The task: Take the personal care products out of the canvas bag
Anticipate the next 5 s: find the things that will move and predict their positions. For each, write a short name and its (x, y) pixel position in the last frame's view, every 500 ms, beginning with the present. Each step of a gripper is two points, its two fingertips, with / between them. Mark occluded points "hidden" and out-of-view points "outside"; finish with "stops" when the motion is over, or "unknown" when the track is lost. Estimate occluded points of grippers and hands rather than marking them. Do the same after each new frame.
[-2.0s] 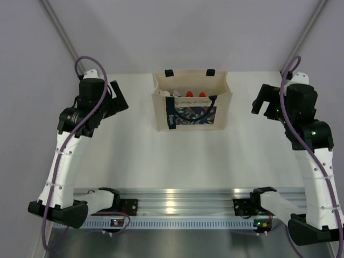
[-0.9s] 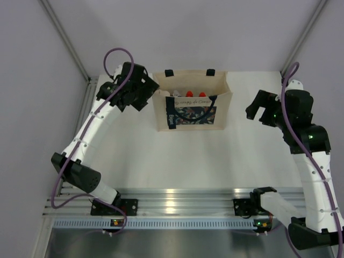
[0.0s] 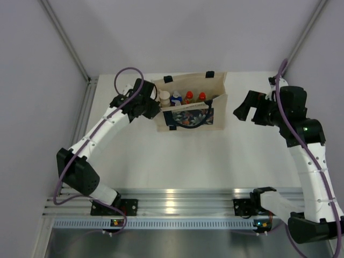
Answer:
grey-green pump bottle: (166, 107) (166, 107) (166, 107) (166, 107) (166, 107) (166, 107) (166, 107) (167, 107) (168, 102) (171, 97) (193, 102)
robot's right gripper: (235, 112)/(254, 115) (203, 98)/(220, 96) (165, 97)/(181, 91) (161, 102)/(174, 94) (160, 99)/(170, 94) (159, 100)/(167, 94) (159, 99)/(167, 95) (160, 99)/(168, 95) (163, 86)/(171, 81) (165, 82)/(175, 76) (184, 74)/(195, 68)

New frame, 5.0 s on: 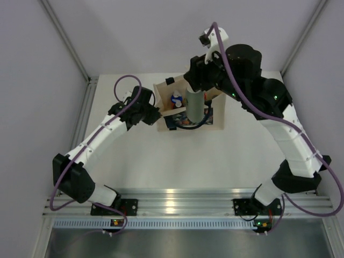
grey-green pump bottle: (195, 102) (216, 125) (227, 140) (224, 145) stops
orange bottle with dark navy top: (179, 112) (179, 112) (179, 112) (179, 112) (179, 112) (179, 112) (179, 112) hidden hidden (180, 109) (183, 95)
robot's right gripper: (186, 75)/(197, 68) (210, 105)/(221, 100) (226, 124)/(236, 122) (223, 131)/(233, 128) (217, 99)/(230, 95) (177, 93)/(187, 88) (172, 101)/(179, 95) (174, 105)/(178, 101) (175, 103)/(177, 102) (177, 96)/(179, 95) (180, 78)/(183, 76)

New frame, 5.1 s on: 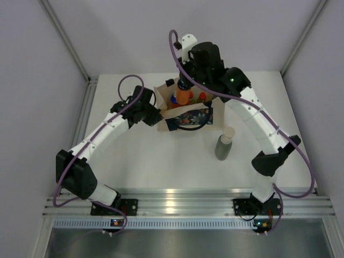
orange bottle with dark navy top: (183, 93) (194, 96) (198, 132) (194, 148) (196, 153) stops
robot's right gripper: (181, 75)/(184, 73) (193, 74)/(196, 72) (194, 114)/(197, 112) (194, 136)/(196, 134) (191, 141)/(198, 134) (180, 111)/(189, 105) (176, 101)/(184, 97) (174, 93)/(181, 88) (173, 95)/(178, 92) (174, 96)/(177, 93) (173, 96)/(175, 94)

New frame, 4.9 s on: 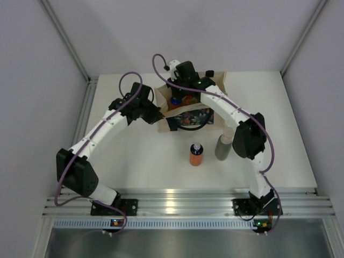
orange bottle with bright blue top: (175, 104) (174, 102) (179, 95) (189, 97) (203, 106) (212, 136) (214, 156) (213, 167) stops
robot's right gripper: (174, 95)/(176, 94) (171, 92)/(173, 91) (177, 80)/(180, 79) (185, 78)/(188, 76) (203, 84)/(206, 82) (213, 119)/(216, 117) (216, 146)/(218, 144) (213, 156)/(218, 150) (210, 138)/(219, 130) (189, 100)/(199, 97) (186, 92)/(196, 89)

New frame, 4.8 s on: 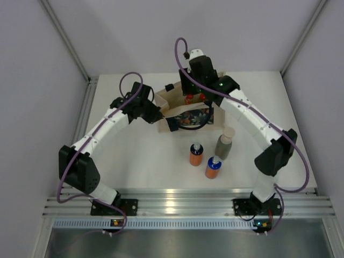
yellow bottle with red cap: (189, 105) (189, 105) (189, 105) (189, 105) (190, 104) (191, 101) (194, 96) (198, 90) (206, 87) (219, 91) (237, 100)
robot's right gripper: (184, 88)/(193, 85) (188, 97)/(197, 94) (188, 97)/(193, 95) (188, 96)/(193, 94) (188, 97)/(193, 95) (189, 92)/(195, 90) (193, 84)/(198, 82) (199, 75)/(205, 73) (208, 70)/(214, 68) (222, 65)/(229, 63) (238, 75)/(246, 74)

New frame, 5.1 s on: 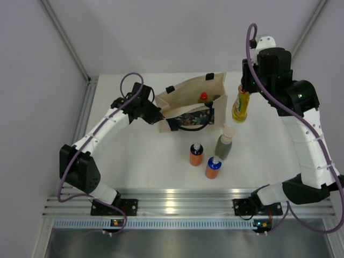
yellow bottle with red cap: (241, 103) (246, 120) (240, 134) (240, 137) stops
yellow bottle with red cap: (203, 105) (203, 105) (203, 105) (203, 105) (203, 105) (203, 105) (203, 105) (203, 105) (203, 105) (202, 102) (204, 91)
robot's right gripper: (245, 79)/(252, 78) (251, 100)/(258, 100) (245, 118)/(251, 118) (242, 115)/(254, 115) (223, 83)/(232, 82) (200, 94)/(209, 92) (201, 94)/(210, 92) (201, 97)/(209, 95) (202, 98)/(207, 96) (199, 94)/(204, 92) (209, 78)/(215, 76)

